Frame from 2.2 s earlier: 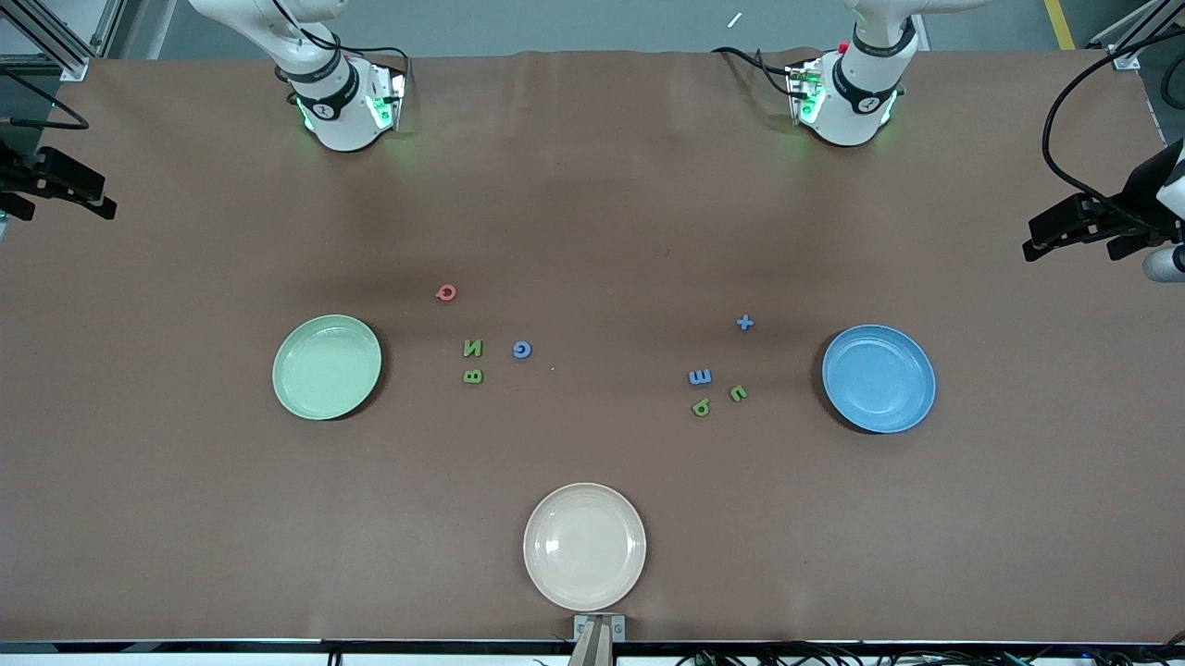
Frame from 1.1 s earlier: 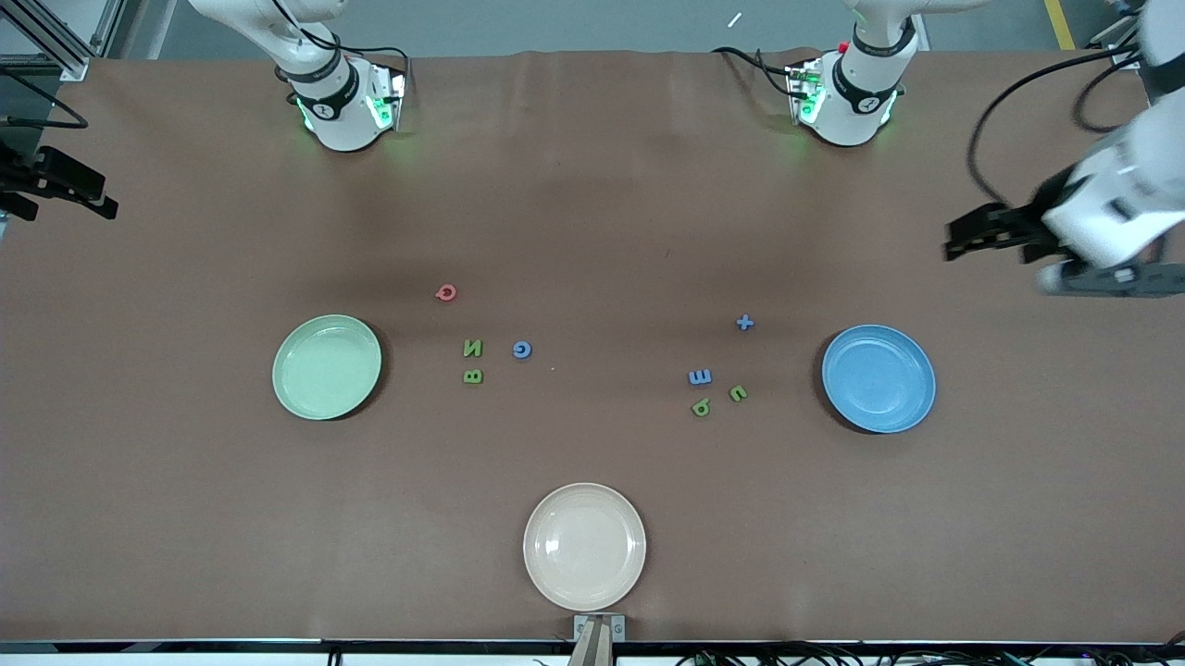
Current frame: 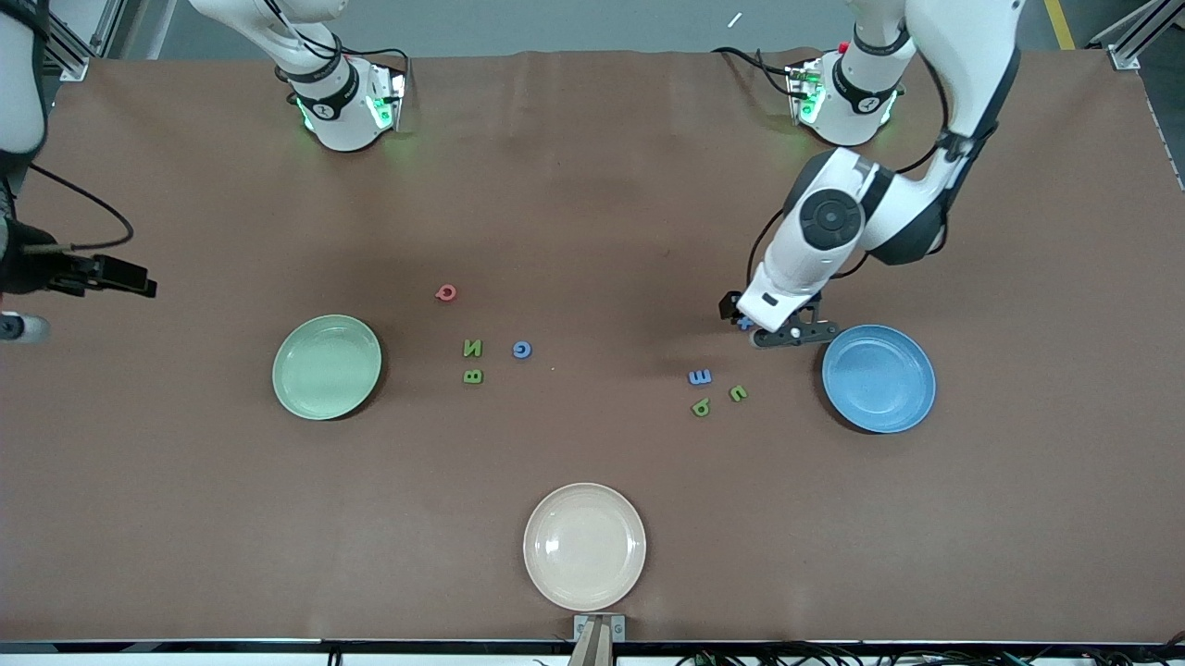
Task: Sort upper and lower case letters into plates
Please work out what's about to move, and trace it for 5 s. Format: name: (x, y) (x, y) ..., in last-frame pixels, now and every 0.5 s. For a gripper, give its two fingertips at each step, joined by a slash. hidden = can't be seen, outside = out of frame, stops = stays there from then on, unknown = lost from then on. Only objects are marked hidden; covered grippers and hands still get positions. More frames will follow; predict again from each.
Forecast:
robot's left gripper: (734, 320)/(784, 315) (723, 323)/(766, 320) (728, 325)/(759, 324) (731, 329)/(751, 328) (738, 331)/(748, 331) (744, 338)/(761, 338) (721, 323)/(748, 322) (722, 314)/(752, 313) (728, 312)/(747, 311) (753, 318)/(770, 316) (835, 339)/(853, 338)
robot's right gripper: (88, 290)/(153, 290) (184, 285)/(240, 298) (301, 290)/(349, 306) (378, 283)/(422, 300) (405, 285)/(445, 303) (424, 290)/(460, 308) (432, 292)/(462, 308) (440, 292)/(464, 304) (444, 296)/(458, 304) (392, 320)/(407, 327) (325, 338)/(341, 344)

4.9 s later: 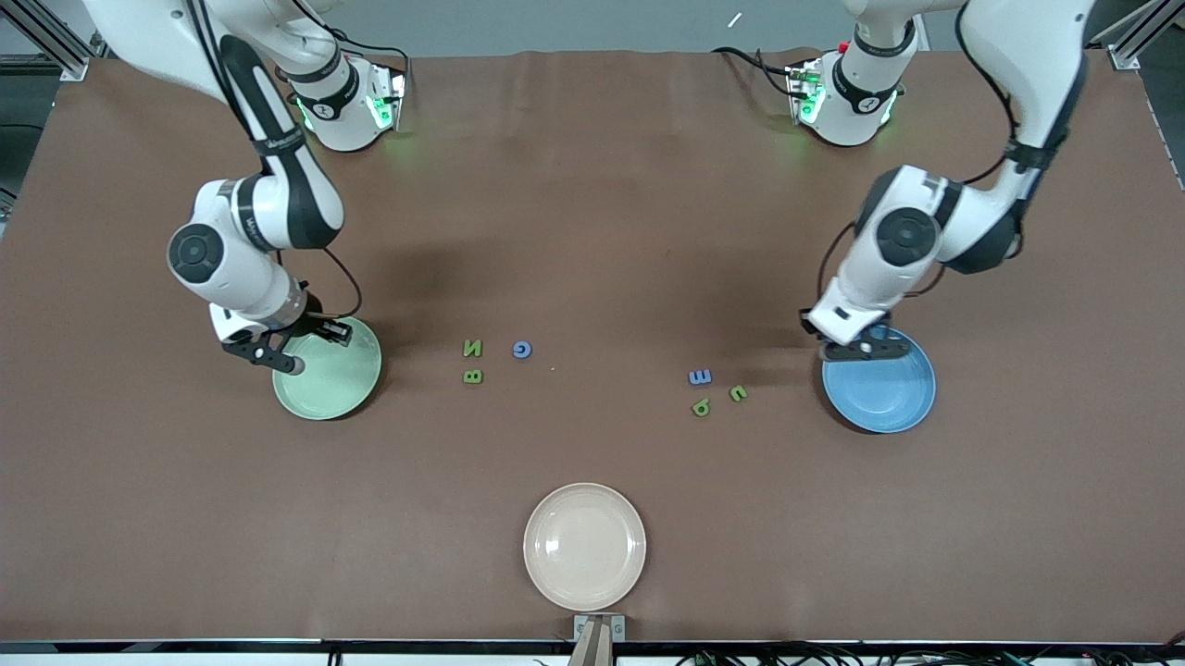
robot's left gripper: (821, 336)/(839, 335) (873, 352)/(890, 352) (893, 360)/(910, 361) (885, 363)/(918, 364) (833, 374)/(884, 376) (745, 389)/(789, 371) (719, 394)/(756, 374) (729, 401)/(754, 387) (731, 397)/(745, 390) (752, 407)/(763, 401) (830, 383)/(844, 378)
robot's right gripper: (330, 336)/(346, 342) (325, 347)/(341, 352) (327, 347)/(343, 351) (310, 341)/(349, 352) (338, 343)/(388, 349) (416, 343)/(464, 346) (444, 346)/(489, 349) (452, 347)/(493, 351) (466, 352)/(485, 353) (455, 355)/(471, 357) (371, 363)/(388, 364)

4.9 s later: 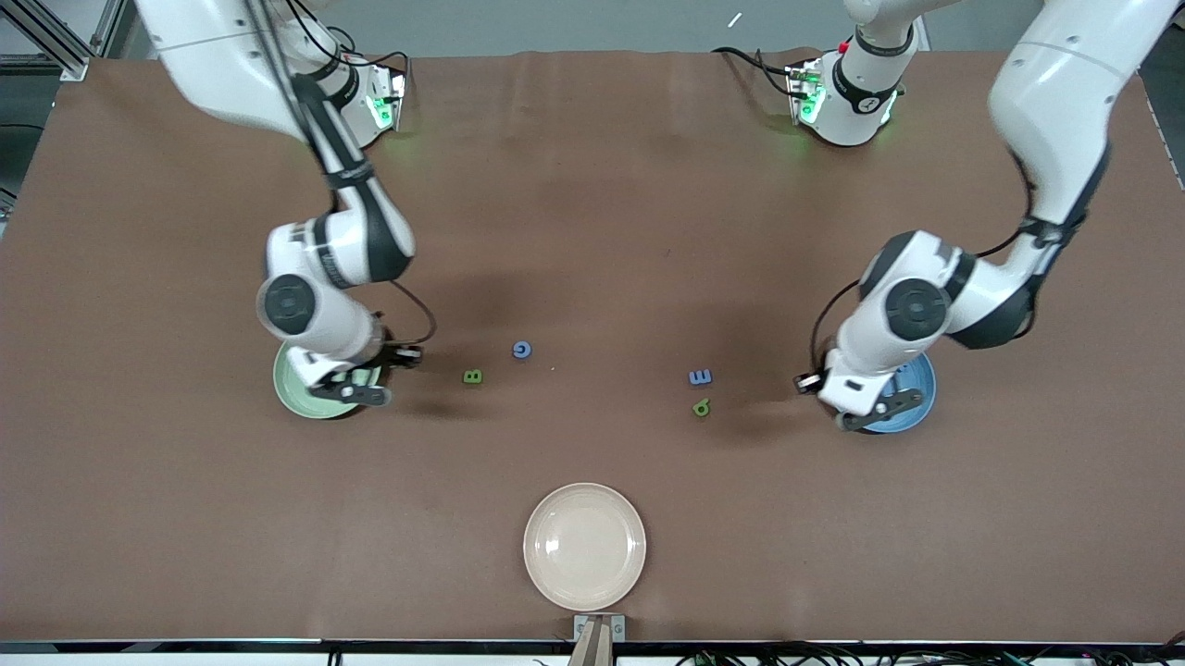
robot's left gripper: (815, 389)/(828, 384) (868, 367)/(881, 364) (864, 354)/(877, 352) (860, 356)/(881, 353) (799, 364)/(849, 360) (706, 355)/(754, 346) (675, 374)/(721, 362) (675, 381)/(715, 369) (683, 381)/(702, 376) (701, 389)/(720, 382) (796, 374)/(817, 370)
robot's right gripper: (390, 361)/(407, 363) (331, 364)/(348, 364) (341, 358)/(357, 359) (332, 357)/(366, 358) (340, 360)/(388, 363) (395, 366)/(443, 369) (427, 378)/(466, 380) (454, 372)/(492, 375) (458, 374)/(488, 376) (460, 377)/(488, 379) (464, 380)/(481, 382)

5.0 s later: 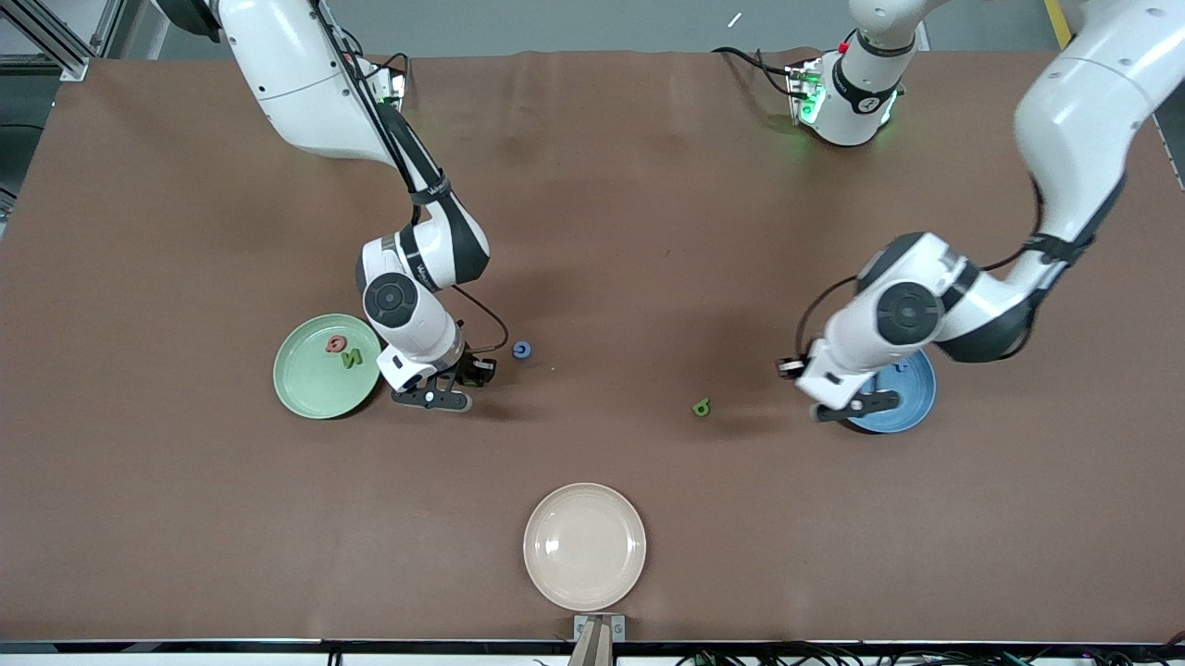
robot's left gripper: (791, 374)/(812, 370) (868, 381)/(889, 378) (876, 391)/(896, 390) (874, 392)/(900, 390) (826, 376)/(878, 372) (724, 384)/(771, 366) (703, 408)/(741, 380) (694, 415)/(730, 388) (690, 417)/(721, 395) (696, 415)/(712, 403) (698, 416)/(712, 405)
robot's right gripper: (464, 380)/(481, 382) (406, 384)/(423, 385) (319, 387)/(337, 385) (296, 379)/(314, 378) (305, 371)/(323, 370) (304, 367)/(324, 366) (286, 367)/(335, 365) (397, 351)/(445, 359) (473, 346)/(519, 356) (494, 341)/(532, 349) (503, 341)/(537, 349)

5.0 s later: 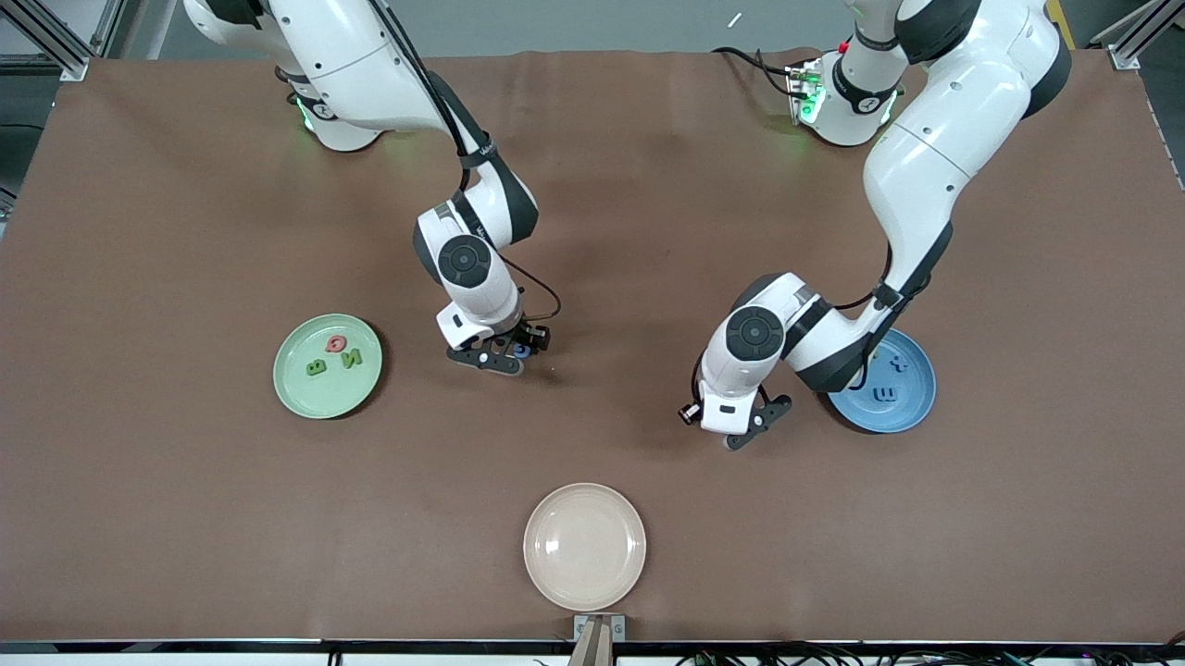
blue letter G: (522, 350) (520, 352) (509, 359) hidden hidden hidden hidden hidden hidden (328, 392) (328, 392)
robot's left gripper: (698, 416)/(712, 405) (737, 416)/(752, 406) (813, 378)/(831, 372) (853, 373)/(871, 370) (845, 380)/(864, 379) (843, 380)/(865, 379) (861, 381)/(911, 375) (869, 382)/(920, 374) (853, 379)/(904, 375) (847, 365)/(899, 364) (858, 353)/(912, 352)
robot's right gripper: (503, 341)/(537, 349) (511, 345)/(533, 350) (508, 355)/(524, 359) (425, 373)/(442, 376) (321, 382)/(339, 382) (302, 390)/(320, 389) (311, 389)/(328, 388) (317, 389)/(336, 388) (290, 384)/(339, 382) (242, 377)/(295, 375) (176, 362)/(235, 360)

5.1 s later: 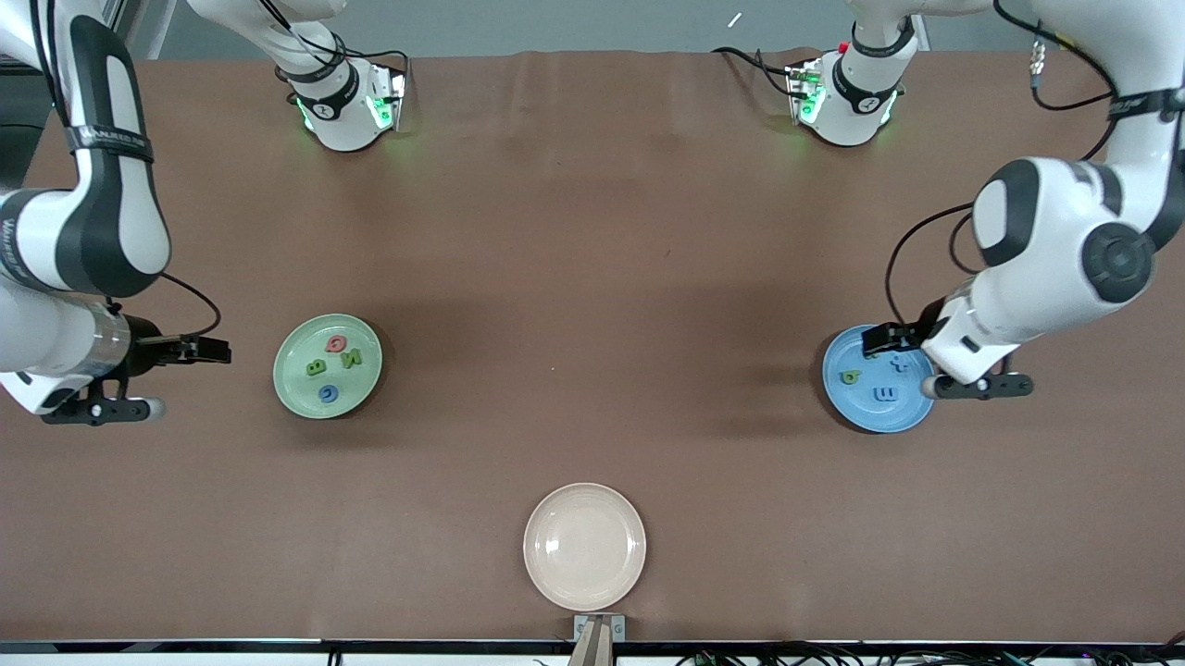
robot's left gripper: (869, 351)/(924, 350) (962, 297)/(1026, 300) (1005, 241)/(1079, 246) (1021, 223)/(1098, 229) (1031, 227)/(1110, 233) (1026, 242)/(1104, 247) (1028, 242)/(1106, 248) (1028, 243)/(1106, 248) (1033, 243)/(1112, 248) (1045, 242)/(1124, 246) (1044, 241)/(1124, 245)
robot's right gripper: (166, 359)/(225, 356) (117, 346)/(180, 343) (94, 353)/(162, 350) (84, 354)/(153, 350) (93, 335)/(161, 331) (92, 325)/(159, 321) (77, 299)/(146, 295) (63, 252)/(134, 247) (41, 241)/(116, 236) (31, 232)/(107, 228) (33, 232)/(109, 228)

